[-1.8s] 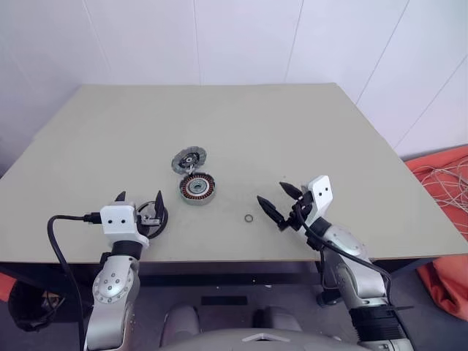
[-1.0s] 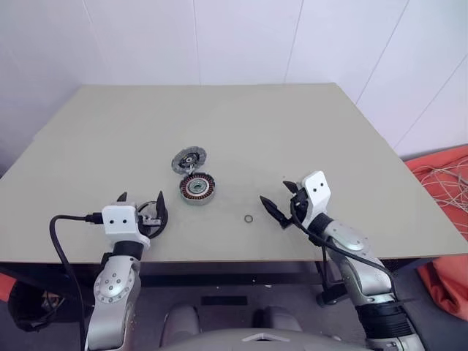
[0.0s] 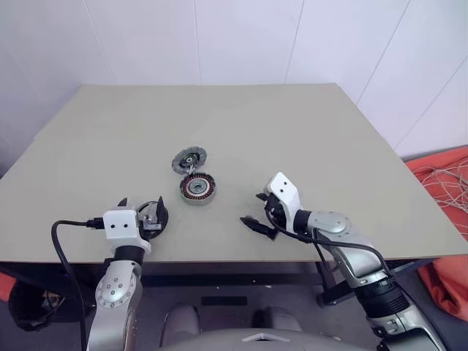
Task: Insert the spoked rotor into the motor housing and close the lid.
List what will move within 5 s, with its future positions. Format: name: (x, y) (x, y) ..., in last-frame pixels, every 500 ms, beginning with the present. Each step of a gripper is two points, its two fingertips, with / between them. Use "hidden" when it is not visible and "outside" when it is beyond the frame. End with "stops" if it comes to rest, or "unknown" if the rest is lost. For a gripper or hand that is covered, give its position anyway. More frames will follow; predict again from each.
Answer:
small metal washer: (249, 218) (249, 218) (250, 216) (245, 206) (223, 192) (203, 187) (196, 186) (195, 185) (195, 183) hidden hidden
right gripper: (240, 218)/(256, 195) (237, 223)/(252, 200) (242, 220)/(250, 206) (239, 209)/(243, 201) (219, 195)/(222, 187) (200, 190)/(204, 183) (192, 189)/(196, 182) (190, 187)/(194, 180) (190, 185)/(194, 178) stops

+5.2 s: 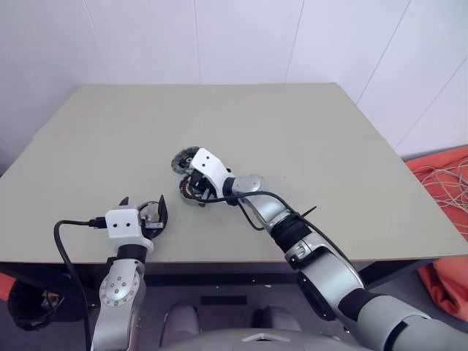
spoked rotor: (150, 220) (150, 220) (150, 220) (150, 220) (150, 220) (150, 220) (150, 220) (150, 220) (150, 215) (154, 216) (155, 212)
left gripper: (128, 197)/(162, 194) (128, 195)/(162, 193) (127, 201)/(161, 198) (123, 208)/(159, 207) (137, 238)/(167, 234) (142, 234)/(164, 226) (155, 232)/(161, 226) (156, 228)/(161, 223) (156, 219)/(159, 214) (154, 216)/(156, 212) (151, 214)/(154, 211)
right gripper: (187, 184)/(192, 178) (189, 178)/(192, 173) (201, 179)/(203, 177) (218, 176)/(219, 174) (224, 177)/(225, 175) stops

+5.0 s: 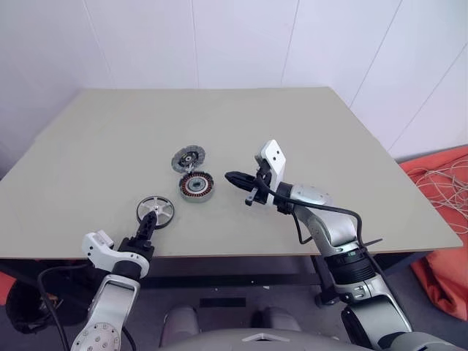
spoked rotor: (155, 212) (156, 215) (161, 207) (176, 188) (189, 182) (195, 184) (195, 182) (195, 181) (195, 182) (196, 184) (197, 186)
left gripper: (151, 214)/(154, 211) (147, 226)/(149, 223) (152, 219)/(154, 215) (166, 199)/(169, 195) (180, 191)/(183, 187) (185, 192)/(188, 189) (185, 191)/(188, 187) (184, 190)/(187, 185) (174, 193)/(178, 188) (159, 196)/(163, 193) (144, 199)/(147, 197)

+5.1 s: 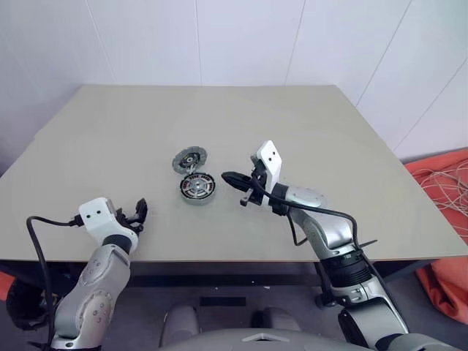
grey motor lid: (189, 160) (188, 160) (187, 160) (187, 160) (187, 160) (187, 160) (187, 160) (187, 160) (188, 160) (192, 161) (205, 161)
left gripper: (141, 200)/(144, 198) (139, 189)/(142, 188) (140, 185)/(143, 184) (142, 185)/(145, 184) stops
right gripper: (221, 175)/(222, 173) (207, 182)/(208, 179) (195, 182)/(196, 180) (193, 181)/(195, 179) (195, 182)/(199, 177) (194, 197)/(199, 179) (198, 207)/(199, 181) (199, 208)/(199, 182) (202, 206)/(202, 183) (200, 196)/(201, 186) (206, 198)/(207, 188)

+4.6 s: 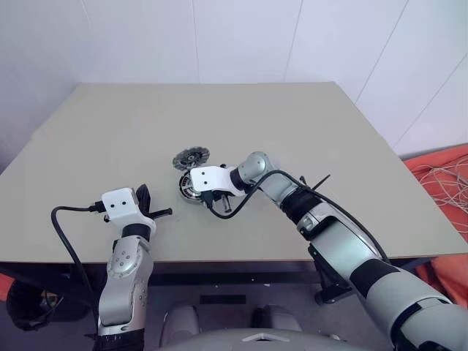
spoked rotor: (197, 186) (209, 188) (220, 190) (225, 189) (220, 191) (218, 199) stops
round motor housing: (197, 188) (209, 191) (220, 194) (225, 194) (219, 195) (218, 201) stops
grey motor lid: (191, 159) (208, 161) (225, 164) (237, 165) (233, 167) (229, 172) hidden (233, 172) stops
left gripper: (143, 185)/(146, 184) (145, 186)/(148, 184) (147, 186)/(150, 185) (148, 188)/(151, 187) (148, 190)/(151, 189) stops
right gripper: (200, 196)/(201, 186) (208, 199)/(209, 188) (215, 201)/(216, 190) (215, 198)/(217, 190) (206, 194)/(210, 187) (196, 193)/(208, 182) (192, 199)/(203, 174) (205, 217)/(202, 184) (226, 221)/(216, 192) (233, 218)/(221, 195) (233, 215)/(222, 197)

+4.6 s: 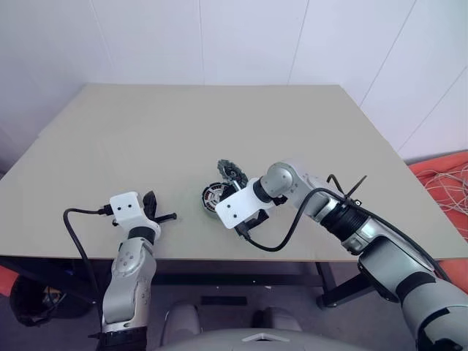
grey motor lid: (233, 174) (233, 174) (233, 175) (233, 174) (247, 174) (254, 178) (252, 183) (244, 188) (244, 189) (242, 189) (236, 190)
right gripper: (234, 218)/(222, 195) (232, 214)/(223, 197) (230, 211)/(224, 199) (228, 207)/(224, 199) (228, 209)/(228, 198) (227, 210)/(229, 196) (218, 214)/(223, 192) (187, 222)/(195, 193) (185, 159)/(193, 146) (241, 152)/(244, 147) (244, 176)/(245, 173)

